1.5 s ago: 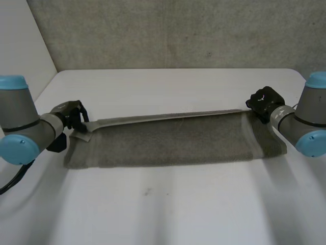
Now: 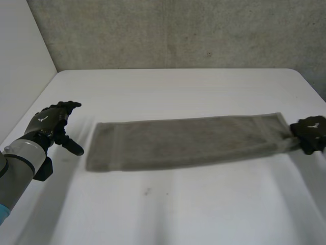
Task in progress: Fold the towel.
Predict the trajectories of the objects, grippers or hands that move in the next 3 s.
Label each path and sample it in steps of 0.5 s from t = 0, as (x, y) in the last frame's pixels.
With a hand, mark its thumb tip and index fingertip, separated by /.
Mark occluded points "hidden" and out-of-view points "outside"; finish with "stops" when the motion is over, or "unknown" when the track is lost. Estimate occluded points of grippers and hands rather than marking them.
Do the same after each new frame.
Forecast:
gray towel: (187, 143) (220, 149) (193, 150) (193, 150) (183, 150) (173, 151) (168, 152)
left hand: (81, 153)/(80, 105) (83, 154)/(81, 106) (83, 155)/(83, 107) (86, 158)/(86, 110) (99, 141)/(100, 91) (112, 125)/(115, 73) (134, 152)/(133, 106)
right hand: (298, 142)/(292, 131) (284, 103)/(276, 90) (143, 167)/(133, 159) (233, 157)/(225, 143) (211, 154)/(197, 127) (190, 152)/(169, 111) (191, 161)/(173, 119)

